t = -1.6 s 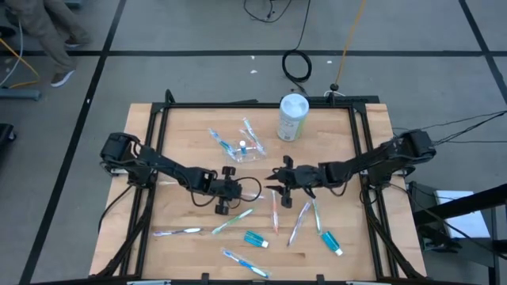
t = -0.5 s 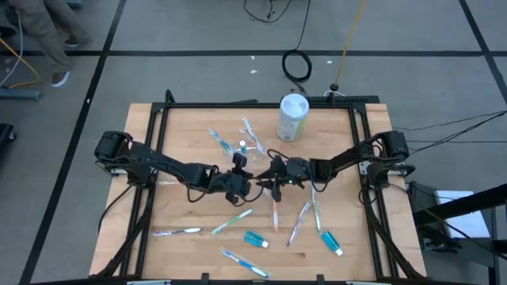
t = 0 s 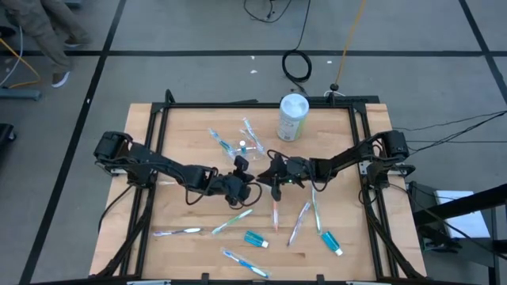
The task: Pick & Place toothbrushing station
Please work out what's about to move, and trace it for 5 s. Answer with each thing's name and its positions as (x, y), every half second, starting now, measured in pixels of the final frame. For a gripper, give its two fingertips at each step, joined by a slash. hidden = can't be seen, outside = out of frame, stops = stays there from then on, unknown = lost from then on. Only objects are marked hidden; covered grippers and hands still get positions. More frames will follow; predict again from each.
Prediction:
wrapped lavender toothbrush: (250, 184) (252, 179) (253, 174) (255, 181) (256, 181) (254, 175) (250, 170) (234, 157) (218, 140) (226, 143) (225, 143)
robot's left gripper: (254, 177)/(254, 177) (256, 172)/(255, 176) (247, 168)/(248, 180) (232, 162)/(233, 175) (244, 171)/(244, 184) (255, 168)/(256, 177) (255, 173)/(255, 174) (241, 167)/(241, 168) (223, 138)/(224, 139) (232, 139)/(233, 141) (232, 142)/(234, 144)

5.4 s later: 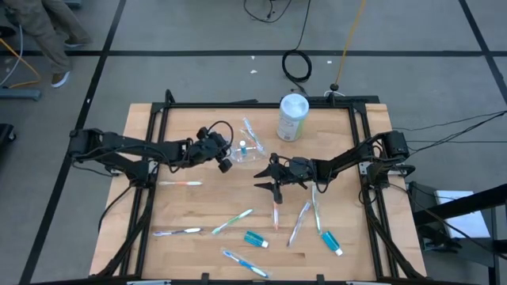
wrapped pale green toothbrush: (316, 210) (316, 210) (316, 210) (316, 210) (316, 210) (316, 210) (316, 210) (313, 201) (295, 177) (276, 154) (261, 138)
robot's left gripper: (228, 142)/(231, 146) (227, 141)/(229, 144) (229, 142)/(231, 146) (228, 142)/(231, 148) (226, 141)/(231, 151) (221, 148)/(225, 159) (219, 152)/(223, 163) (212, 155)/(216, 166) stops
robot's right gripper: (254, 185)/(254, 178) (254, 185)/(254, 178) (254, 185)/(254, 178) (263, 188)/(263, 181) (303, 188)/(305, 182) (315, 199)/(319, 195) (312, 201)/(316, 197) (314, 197)/(314, 196) (293, 174)/(293, 174) (276, 151)/(276, 151) (259, 129)/(259, 129)

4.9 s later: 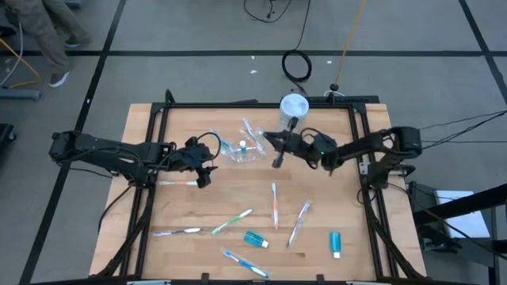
robot's left gripper: (214, 156)/(218, 167) (214, 157)/(217, 168) (214, 157)/(217, 168) (214, 157)/(217, 168) (213, 157)/(217, 168) (213, 158)/(216, 168) (215, 162)/(217, 173) (221, 182)/(220, 195) (243, 212)/(239, 225) (260, 235)/(254, 247) (262, 236)/(257, 247)
robot's right gripper: (262, 132)/(262, 132) (254, 127)/(254, 127) (258, 134)/(258, 134) (261, 140)/(261, 140) (259, 141)/(260, 139) (260, 147)/(263, 141) (270, 177)/(273, 170) (270, 194)/(270, 187) (268, 194)/(269, 187) (265, 200)/(266, 193) (265, 205)/(265, 198)

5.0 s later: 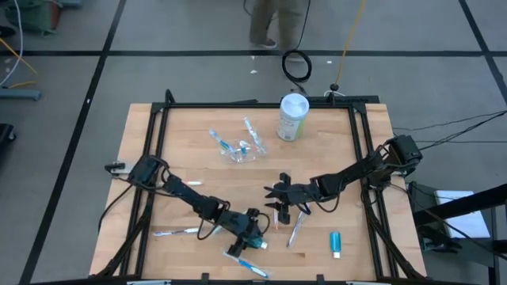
teal bottle with white cap: (255, 241) (255, 236) (247, 212) (239, 191) (235, 176) (239, 187) (241, 194) (241, 198) (241, 196) (241, 194) (241, 182)
robot's left gripper: (262, 236)/(257, 247) (261, 234)/(258, 241) (252, 209)/(250, 217) (243, 183)/(242, 193) (240, 171)/(241, 181) (247, 185)/(245, 195) (248, 190)/(245, 202) (248, 194)/(244, 205) (249, 193)/(245, 204) (249, 190)/(246, 201) (247, 170)/(245, 189)
robot's right gripper: (265, 205)/(265, 198) (264, 205)/(265, 199) (263, 199)/(264, 192) (258, 191)/(258, 180) (251, 183)/(253, 171) (252, 193)/(252, 181) (260, 206)/(259, 194) (251, 207)/(249, 194) (249, 205)/(247, 196) (248, 204)/(247, 197) (242, 191)/(241, 185)

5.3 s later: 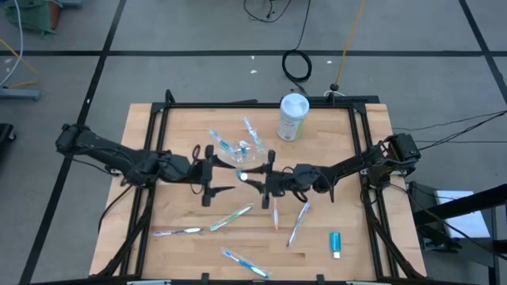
wrapped pale green toothbrush: (257, 139) (257, 139) (257, 138) (260, 132) (262, 131) stops
teal bottle with white cap: (242, 175) (244, 148) (243, 147) (245, 146) stops
robot's left gripper: (236, 168)/(236, 186) (217, 162)/(218, 177) (219, 165)/(220, 180) (219, 165)/(220, 180) (219, 165)/(220, 180) (219, 165)/(220, 180) (219, 165)/(219, 180) (210, 167)/(212, 181) (213, 186)/(212, 200) (216, 204)/(211, 217) (209, 186)/(211, 198)
robot's right gripper: (241, 178)/(242, 172) (243, 148)/(246, 143) (240, 142)/(243, 138) (244, 142)/(247, 138) (246, 145)/(250, 141) (247, 145)/(252, 139) (246, 147)/(251, 140) (257, 183)/(259, 174) (261, 208)/(260, 198) stops

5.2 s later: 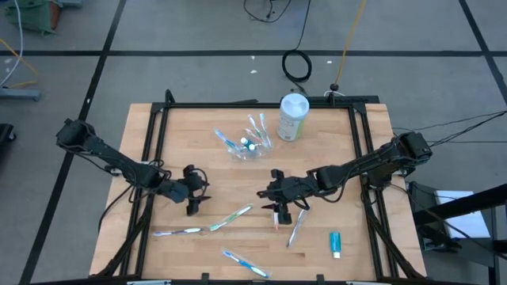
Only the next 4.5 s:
wrapped orange toothbrush: hidden hidden (180, 183) (180, 183) (180, 183) (186, 184) (200, 187) (215, 190) (222, 188) (228, 184)
robot's left gripper: (210, 186)/(211, 198) (197, 186)/(200, 197) (194, 186)/(196, 198) (175, 178)/(179, 189) (177, 178)/(180, 190) (180, 182)/(182, 189) (199, 187)/(199, 187) (219, 191)/(219, 191) (228, 187)/(228, 188) (232, 183)/(232, 184)
robot's right gripper: (262, 207)/(261, 198) (273, 206)/(273, 199) (273, 206)/(273, 199) (272, 206)/(273, 199) (271, 207)/(272, 199) (271, 206)/(271, 198) (256, 181)/(258, 173) (241, 192)/(241, 183) (241, 196)/(241, 184) (238, 192)/(237, 182)

